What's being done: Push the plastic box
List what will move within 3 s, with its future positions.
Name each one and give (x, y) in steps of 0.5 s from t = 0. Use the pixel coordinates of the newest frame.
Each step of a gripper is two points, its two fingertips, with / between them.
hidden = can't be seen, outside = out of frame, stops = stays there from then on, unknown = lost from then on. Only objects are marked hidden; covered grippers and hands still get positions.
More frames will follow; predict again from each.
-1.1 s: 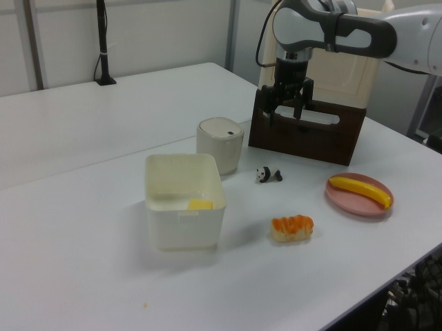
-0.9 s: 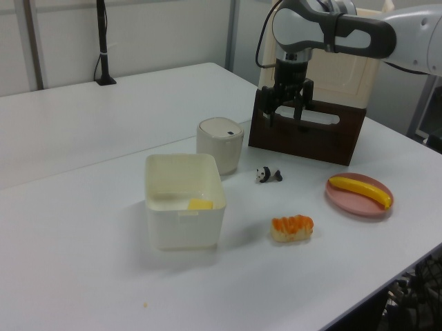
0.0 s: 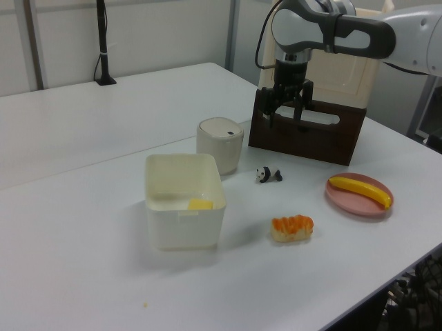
white plastic box: (184, 201) (184, 201) (184, 201) (181, 200) (164, 199) (153, 198) (153, 198)
yellow block: (200, 206) (200, 206) (200, 206) (197, 206) (183, 207) (171, 206) (171, 206)
gripper: (297, 121)/(271, 127) (277, 134)/(259, 145) (254, 156)/(256, 172) (232, 174)/(236, 191) (213, 179)/(209, 200) (202, 179)/(198, 201) (218, 163)/(213, 184)

